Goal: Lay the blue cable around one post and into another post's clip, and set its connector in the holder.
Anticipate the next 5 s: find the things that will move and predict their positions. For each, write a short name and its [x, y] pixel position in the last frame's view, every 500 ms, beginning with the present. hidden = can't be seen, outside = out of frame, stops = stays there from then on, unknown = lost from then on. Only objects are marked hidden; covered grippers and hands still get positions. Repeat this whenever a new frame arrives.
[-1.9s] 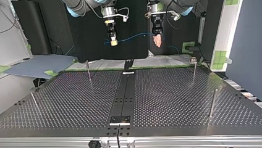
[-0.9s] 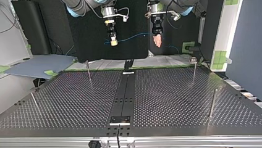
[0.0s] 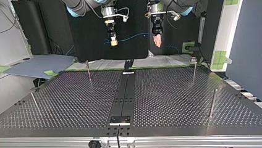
blue cable: [143, 34] [143, 34] [143, 34] [144, 33] [145, 32] [146, 36] [147, 40] [150, 51] [156, 56] [166, 56] [177, 60]
robot's left gripper: [158, 40] [157, 40] [157, 40] [160, 37] [166, 36] [166, 38] [169, 45] [173, 58] [184, 66] [197, 65] [220, 70]
robot's right gripper: [114, 43] [114, 43] [114, 41] [114, 41] [114, 41] [118, 43] [119, 53] [115, 64] [112, 72] [119, 69] [128, 74]

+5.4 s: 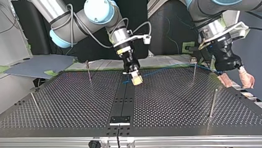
blue cable: [187, 64] [191, 76] [196, 87] [199, 93] [193, 96] [184, 98] [176, 99] [169, 99] [166, 94] [163, 88] [161, 81]
robot's left gripper: [234, 78] [236, 91] [247, 106] [260, 114] [246, 111] [236, 107] [229, 104] stops
robot's right gripper: [137, 79] [139, 88] [142, 91] [143, 94] [131, 97] [116, 93] [97, 93] [86, 84] [85, 72] [80, 60] [75, 51]

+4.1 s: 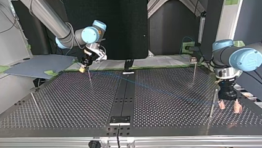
blue cable: [166, 93] [163, 86] [160, 80] [156, 78] [151, 82] [154, 80] [160, 77] [163, 77] [164, 78] [165, 80] [167, 81]
robot's left gripper: [229, 105] [229, 105] [229, 106] [228, 106] [227, 106] [226, 106] [226, 106] [227, 106] [228, 106] [229, 103] [220, 102]
robot's right gripper: [84, 69] [79, 58] [74, 50] [67, 50] [56, 56] [59, 59] [72, 62] [77, 60] [78, 61] [79, 60] [83, 59]

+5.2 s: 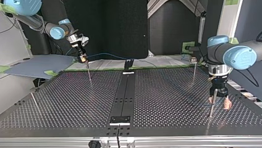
blue cable: [168, 81] [169, 80] [170, 79] [171, 78] [172, 78] [172, 79] [173, 80] stops
robot's left gripper: [219, 101] [222, 99] [227, 96] [228, 97] [226, 94] [223, 91] [225, 88] [223, 81] [240, 83] [242, 88] [245, 94]
robot's right gripper: [84, 59] [88, 57] [91, 56] [93, 55] stops

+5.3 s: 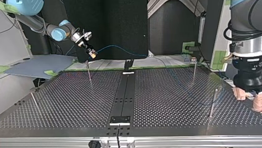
robot's left gripper: [249, 96] [245, 93] [233, 90] [232, 90] [232, 90] [231, 90] [225, 88] [200, 80] [178, 71] [165, 59] [153, 52]

